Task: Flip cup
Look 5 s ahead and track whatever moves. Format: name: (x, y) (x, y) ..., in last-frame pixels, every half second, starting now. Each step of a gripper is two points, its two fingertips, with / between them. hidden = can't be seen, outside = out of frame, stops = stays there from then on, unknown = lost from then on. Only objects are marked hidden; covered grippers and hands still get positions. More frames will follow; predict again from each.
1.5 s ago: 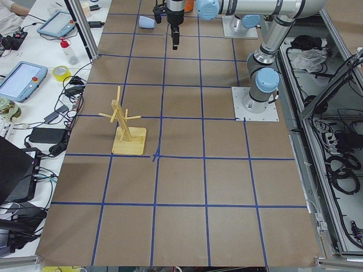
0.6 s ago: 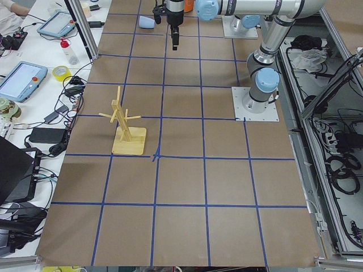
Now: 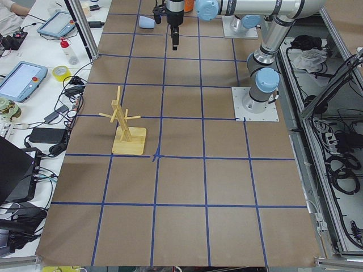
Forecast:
light blue cup: (146, 22) (146, 22) (146, 22) (146, 22) (146, 22) (146, 22) (146, 22) (146, 22) (146, 22) (147, 26) (147, 30)
robot's right gripper: outside outside outside outside outside outside (144, 6)/outside (144, 18)/(145, 11) (146, 23)/(147, 17) (147, 26)/(148, 20) (146, 27)/(146, 21)

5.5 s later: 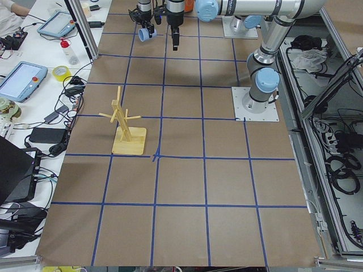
light blue cup: (147, 34) (150, 44) (152, 54) (154, 61) stops
robot's left gripper: (175, 51)/(173, 40) (175, 51)/(173, 40) (175, 51)/(174, 40) (175, 51)/(174, 40) (175, 50)/(173, 39) (171, 45)/(168, 32) (164, 48)/(160, 33) (159, 51)/(155, 36) (155, 54)/(151, 38) (151, 57)/(149, 41) (150, 64)/(148, 50)
robot's right gripper: (150, 37)/(145, 32) (157, 48)/(147, 46) (158, 59)/(147, 58) (161, 61)/(149, 61) (163, 52)/(150, 51) (167, 34)/(155, 30) (164, 20)/(157, 13) outside outside outside outside

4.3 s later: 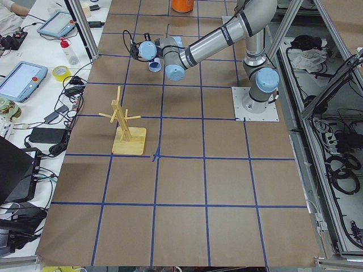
robot's left gripper: (152, 55)/(149, 40) (150, 61)/(148, 46) (151, 66)/(150, 52) (154, 66)/(152, 52) (156, 63)/(154, 50) (157, 62)/(154, 48) (153, 61)/(150, 48) (153, 64)/(151, 51) (154, 64)/(151, 52) (153, 60)/(152, 55) (152, 57)/(151, 55)

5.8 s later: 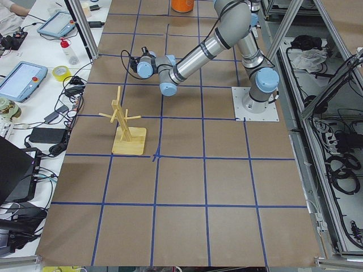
light blue cup: (150, 60) (147, 64) (142, 78) (139, 92) (139, 95) (140, 97) stops
robot's left gripper: (149, 54)/(148, 54) (145, 54)/(145, 54) (141, 71)/(141, 71) (140, 85)/(140, 85) (141, 87)/(141, 86) (141, 91)/(141, 90) (141, 93)/(142, 91) (139, 94)/(143, 84) (144, 82)/(148, 70) (161, 56)/(162, 44) (175, 43)/(176, 31)

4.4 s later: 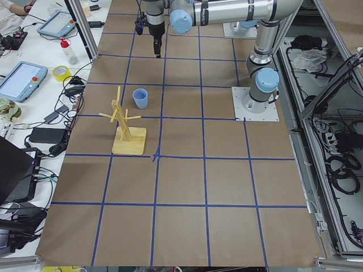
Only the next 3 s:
robot's left gripper: (159, 58)/(160, 46) (174, 44)/(175, 32) stops

